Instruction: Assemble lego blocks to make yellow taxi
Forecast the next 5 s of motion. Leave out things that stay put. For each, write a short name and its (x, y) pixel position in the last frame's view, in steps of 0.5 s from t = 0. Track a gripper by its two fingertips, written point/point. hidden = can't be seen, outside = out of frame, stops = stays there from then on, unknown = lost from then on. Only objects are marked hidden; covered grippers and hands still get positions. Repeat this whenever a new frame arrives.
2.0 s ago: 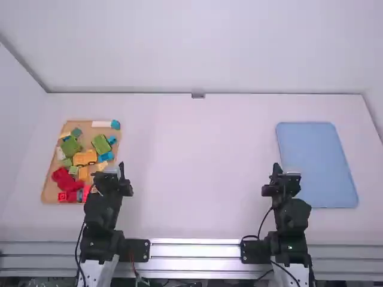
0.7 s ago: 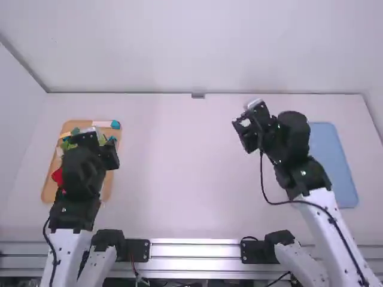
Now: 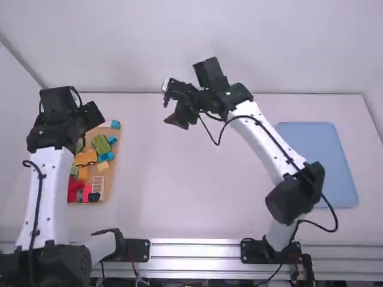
robot's left gripper: (73, 123)/(96, 112) (65, 119)/(89, 102) (68, 130)/(92, 115) (70, 133)/(95, 117) (74, 138)/(97, 122) (68, 159)/(85, 139) (74, 159)/(82, 139) (83, 162)/(87, 145) (88, 164)/(91, 149) (91, 165)/(92, 155) (80, 147)/(88, 136)
robot's right gripper: (167, 119)/(173, 97) (155, 118)/(162, 95) (171, 125)/(165, 100) (156, 118)/(159, 96) (157, 122)/(168, 97) (157, 127)/(166, 101) (152, 131)/(160, 105) (152, 131)/(160, 105) (152, 132)/(160, 105) (153, 132)/(161, 105) (158, 132)/(165, 106)

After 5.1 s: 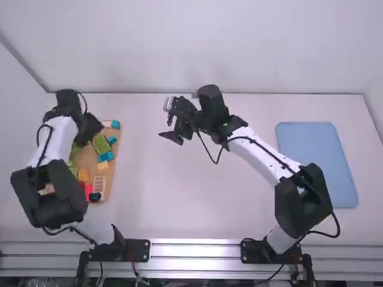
yellow toy car base: hidden (190, 152) (193, 172) (194, 173) (194, 168) stops
robot's left gripper: (88, 138)/(99, 129) (173, 147)/(182, 156) (186, 169)/(186, 181) (181, 161)/(184, 183) (127, 131)/(149, 140) (74, 151)/(98, 134) (72, 164)/(93, 146) (85, 169)/(107, 156) (85, 162)/(106, 156) (91, 163)/(107, 169) (97, 162)/(106, 172)
robot's right gripper: (160, 133)/(167, 108) (189, 144)/(194, 116) (211, 155)/(213, 121) (204, 135)/(208, 103) (177, 130)/(182, 101) (159, 135)/(162, 110) (147, 136)/(150, 109) (148, 135)/(152, 108) (151, 131)/(156, 104) (151, 125)/(158, 99) (156, 119)/(164, 94)

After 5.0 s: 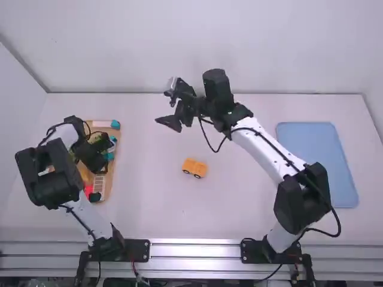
small yellow lego block: (103, 166) hidden hidden hidden hidden hidden hidden (165, 163) (165, 165) stops
robot's left gripper: (97, 162)/(106, 172) (100, 166)/(107, 176) (102, 164)/(108, 172) (104, 166)/(110, 173) (105, 169)/(108, 173) (116, 148)/(119, 153) (158, 158)/(158, 165) (165, 160)/(165, 168) (164, 159)/(163, 181) (161, 146)/(162, 167) (163, 153)/(167, 175)
robot's right gripper: (156, 119)/(164, 94) (156, 118)/(164, 92) (156, 118)/(164, 92) (156, 119)/(164, 94) (156, 120)/(163, 94) (158, 125)/(165, 99) (184, 124)/(190, 102) (190, 130)/(199, 101) (193, 131)/(205, 106) (193, 131)/(206, 106) (197, 132)/(209, 107)

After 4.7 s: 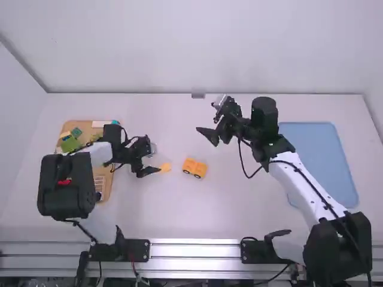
small yellow lego block: (165, 167) (166, 167) (166, 167) (166, 167) (166, 167) (166, 167) (166, 167) (166, 167) (166, 164) (172, 160) (174, 159)
robot's left gripper: (156, 148)/(160, 170) (163, 154)/(168, 175) (164, 160)/(167, 176) (166, 159)/(170, 180) (165, 160)/(169, 177) (164, 161)/(168, 174) (166, 163)/(169, 174) (167, 165)/(168, 171) (166, 162)/(168, 168) (173, 159)/(174, 165) (177, 156)/(177, 162)
robot's right gripper: (197, 128)/(211, 105) (196, 135)/(207, 111) (193, 138)/(204, 113) (193, 139)/(204, 114) (193, 139)/(204, 114) (193, 139)/(204, 113) (193, 139)/(204, 114) (193, 139)/(204, 114) (197, 137)/(208, 112) (204, 146)/(217, 124) (199, 171)/(209, 150)

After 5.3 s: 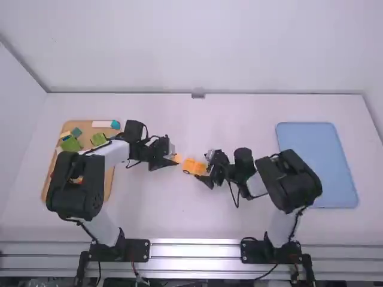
small yellow lego block: (175, 159) (176, 159) (178, 162) (181, 165) (183, 166) (184, 167) (186, 167) (188, 168) (190, 169) stops
robot's left gripper: (177, 156)/(177, 163) (177, 156)/(177, 163) (183, 160)/(182, 167) (182, 162)/(182, 169) (190, 162)/(189, 169) (189, 162)/(189, 169) (188, 163)/(189, 170) (188, 165)/(188, 171) (191, 166)/(191, 173) stops
robot's right gripper: (195, 174)/(204, 154) (191, 174)/(199, 154) (193, 176)/(197, 157) (195, 174)/(196, 162) (200, 175)/(200, 162) (196, 174)/(196, 162) (200, 175)/(200, 163) (200, 177)/(200, 164) stops

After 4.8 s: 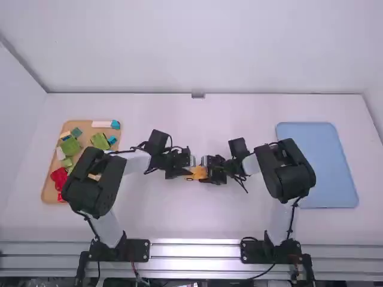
robot's left gripper: (191, 166)/(191, 173) (191, 167)/(191, 174) (192, 167)/(192, 174) (193, 162)/(193, 177) (195, 161)/(194, 178) (192, 165)/(192, 176) (193, 167)/(193, 174) (193, 169)/(193, 176) (193, 165)/(193, 182) (195, 163)/(195, 171) (192, 172)/(192, 172)

